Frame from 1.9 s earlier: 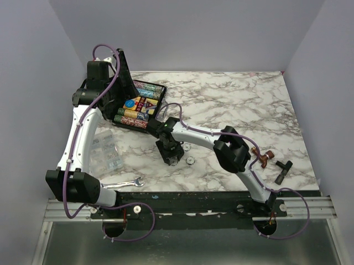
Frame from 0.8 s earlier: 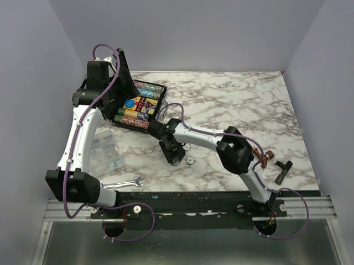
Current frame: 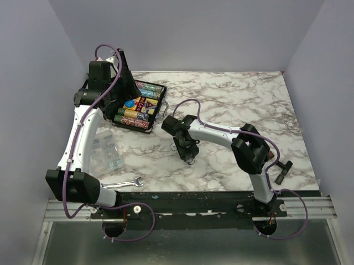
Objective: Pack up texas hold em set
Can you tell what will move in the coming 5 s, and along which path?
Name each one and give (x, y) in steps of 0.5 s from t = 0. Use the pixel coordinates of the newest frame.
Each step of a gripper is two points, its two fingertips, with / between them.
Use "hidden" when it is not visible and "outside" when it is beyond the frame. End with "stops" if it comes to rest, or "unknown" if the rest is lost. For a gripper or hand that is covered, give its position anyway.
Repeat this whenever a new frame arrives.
white poker chip: hidden hidden hidden (187, 147) (187, 147) (187, 147) (187, 146) (188, 145) (191, 149) (192, 157) (190, 158)
robot's right gripper: (186, 160)/(193, 157) (187, 160)/(194, 157) (186, 161)/(197, 157) (182, 148)/(194, 144) (182, 147)/(192, 144) (182, 148)/(192, 145) (184, 148)/(191, 146) (185, 147)/(191, 145) (189, 149)/(195, 147) (189, 159)/(195, 157) (187, 158)/(194, 155)

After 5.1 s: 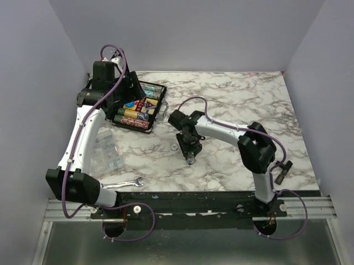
white poker chip: hidden hidden hidden hidden (184, 135) (184, 135) (184, 135) (188, 138) (192, 142) (193, 155) (191, 157)
robot's right gripper: (187, 158)/(194, 156) (186, 159)/(194, 156) (185, 160)/(195, 156) (175, 147)/(187, 144) (178, 138)/(189, 136) (180, 138)/(189, 136) (181, 138)/(189, 136) (182, 137)/(188, 136) (190, 144)/(196, 142) (190, 156)/(197, 154) (187, 157)/(194, 156)

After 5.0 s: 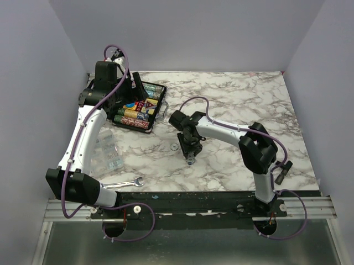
white poker chip: (174, 147) (174, 147) (174, 147) (174, 147) (174, 147) (174, 147) (175, 147) (180, 149) (169, 155) (131, 171) (131, 171)
robot's left gripper: (132, 99)/(148, 95) (132, 99)/(148, 95) (132, 99)/(148, 95) (131, 99)/(148, 95) (131, 99)/(148, 95) (131, 99)/(148, 95) (131, 99)/(148, 95) (131, 99)/(148, 95) (131, 99)/(148, 95) (131, 99)/(148, 95) (138, 119)/(154, 116)
robot's right gripper: (187, 157)/(194, 156) (185, 160)/(196, 157) (172, 151)/(184, 147) (170, 149)/(180, 146) (171, 149)/(180, 146) (171, 149)/(178, 146) (172, 149)/(179, 147) (178, 150)/(184, 148) (183, 148)/(188, 146) (184, 152)/(189, 150) (189, 149)/(200, 146)

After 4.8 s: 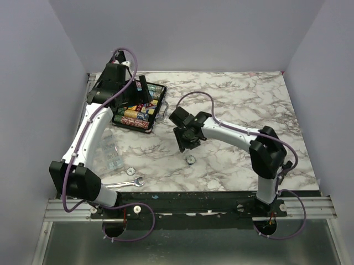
white poker chip: (131, 171) (131, 171) (131, 171) (131, 171) (131, 171) (131, 171) (131, 171) (136, 166) (153, 151) (184, 151) (187, 155)
robot's left gripper: (135, 102)/(152, 99) (131, 155)/(147, 148) (129, 175)/(139, 165) (126, 176)/(133, 167) (126, 175)/(133, 168) (127, 173)/(133, 167) (128, 172)/(132, 167) (133, 167)/(138, 163) (150, 151)/(156, 148) (181, 149)/(188, 148) (188, 155)/(194, 154)
robot's right gripper: (182, 151)/(190, 148) (196, 150)/(208, 147) (196, 151)/(207, 147) (196, 151)/(207, 148) (196, 152)/(207, 148) (196, 151)/(207, 148) (196, 151)/(207, 148) (196, 152)/(207, 149) (205, 144)/(216, 143) (215, 139)/(226, 140) (217, 138)/(228, 138)

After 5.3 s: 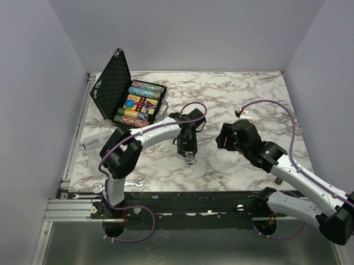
robot's left gripper: (188, 156)/(194, 156) (188, 157)/(194, 157) (179, 160)/(194, 158) (175, 152)/(190, 157) (184, 145)/(197, 156) (195, 145)/(202, 161) (192, 156)/(196, 171) (191, 154)/(195, 169) (191, 158)/(193, 165) (190, 154)/(194, 168) (180, 137)/(189, 154)
robot's right gripper: (217, 138)/(228, 139) (217, 139)/(228, 139) (217, 139)/(228, 140) (217, 139)/(228, 139) (230, 131)/(241, 133) (233, 127)/(244, 129) (236, 128)/(248, 130) (235, 128)/(247, 130) stops

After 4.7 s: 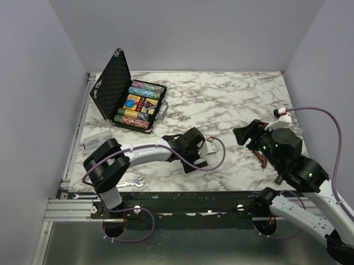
white poker chip: hidden (190, 161) (190, 161) (190, 161) (189, 169) (189, 171) (189, 171) (188, 171) (188, 171) (186, 169) (189, 161)
robot's left gripper: (189, 152)/(194, 169) (157, 118)/(173, 129) (129, 111)/(149, 112) stops
robot's right gripper: (235, 129)/(247, 131) (221, 131)/(239, 134) (185, 157)/(205, 159) (177, 159)/(195, 159) (181, 161)/(199, 160) (185, 166)/(202, 165) (182, 170)/(196, 170) (182, 171)/(193, 171) (185, 171)/(192, 171) (183, 170)/(190, 170) (186, 158)/(193, 158)

